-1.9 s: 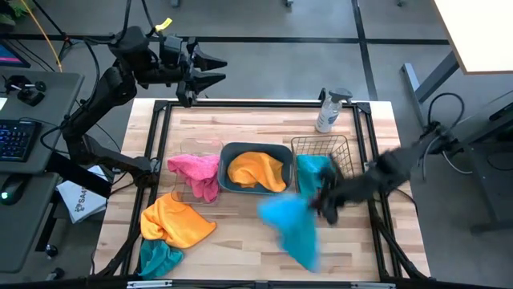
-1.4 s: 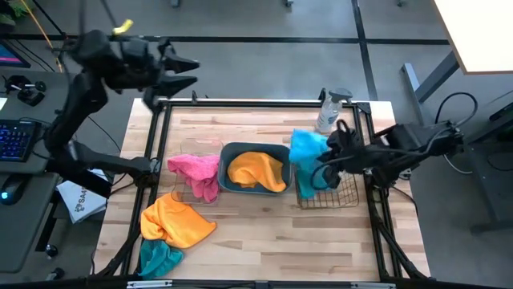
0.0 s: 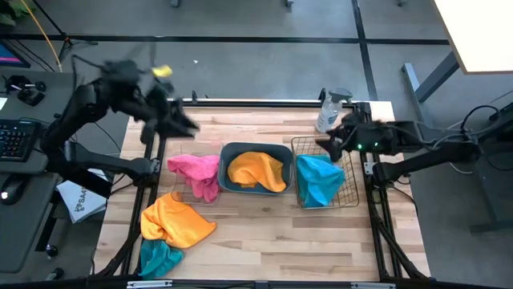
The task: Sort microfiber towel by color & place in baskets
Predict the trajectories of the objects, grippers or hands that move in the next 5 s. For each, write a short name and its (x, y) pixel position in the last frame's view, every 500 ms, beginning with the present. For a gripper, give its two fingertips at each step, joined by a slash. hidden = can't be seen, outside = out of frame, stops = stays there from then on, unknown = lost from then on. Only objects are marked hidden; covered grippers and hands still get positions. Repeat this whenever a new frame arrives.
orange towel: (175, 222) (175, 222) (175, 222) (175, 225) (175, 228) (182, 225) (214, 199) (247, 173) (257, 165) stops
robot's left gripper: (199, 130)/(194, 137) (172, 189)/(173, 197) (166, 221)/(173, 226) (166, 230)/(174, 234) (171, 229)/(172, 230) (177, 218)/(177, 218) (232, 137)/(232, 137) (256, 145)/(256, 145) (238, 178)/(238, 178) (254, 162)/(254, 162) (257, 163)/(258, 165)
robot's right gripper: (316, 142)/(325, 134) (298, 130)/(309, 119) (297, 127)/(309, 116) (299, 122)/(311, 112) (299, 122)/(311, 112) (299, 121)/(310, 112) (298, 121)/(310, 112) (299, 119)/(312, 110) (300, 117)/(313, 109) stops

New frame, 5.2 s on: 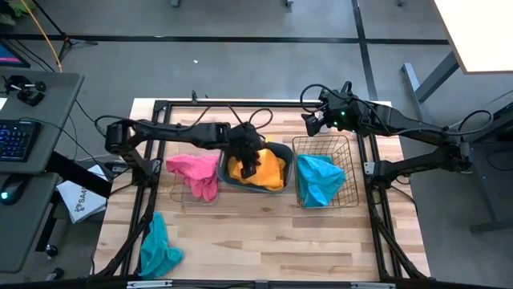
teal towel: (158, 251) (158, 251) (158, 251) (161, 250) (169, 248) (177, 245) (260, 189) (304, 173) (320, 169) (315, 165) (314, 165)
robot's left gripper: (259, 158)/(260, 164) (224, 165)/(225, 173) (164, 227)/(165, 236) (166, 245)/(165, 256) (170, 248)/(169, 257) (188, 230)/(188, 230) (270, 155)/(270, 155) (319, 142)/(319, 142) (325, 151)/(326, 154) (312, 150)/(313, 159) (252, 138)/(253, 145)
robot's right gripper: (302, 115)/(315, 107) (302, 116)/(315, 108) (302, 118)/(315, 108) (302, 122)/(314, 112) (306, 135)/(319, 128) (304, 142)/(316, 134) (326, 134)/(333, 125) (337, 120)/(345, 112) (322, 125)/(332, 117) (327, 121)/(336, 112) (325, 141)/(333, 131)

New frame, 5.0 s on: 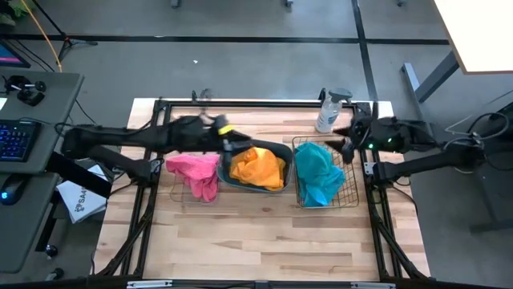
robot's left gripper: (252, 138)/(253, 145) (211, 140)/(211, 140) (206, 147)/(206, 147) (207, 149)/(207, 149) (207, 149)/(207, 149) (207, 149)/(207, 149) (207, 149)/(207, 149) (206, 149)/(206, 149) (194, 145)/(194, 145) (197, 154)/(197, 154) (202, 163)/(202, 163)
robot's right gripper: (325, 141)/(333, 131) (320, 157)/(320, 156) (322, 167)/(322, 167) (330, 173)/(330, 173) (324, 166)/(324, 166) (325, 174)/(325, 174) stops

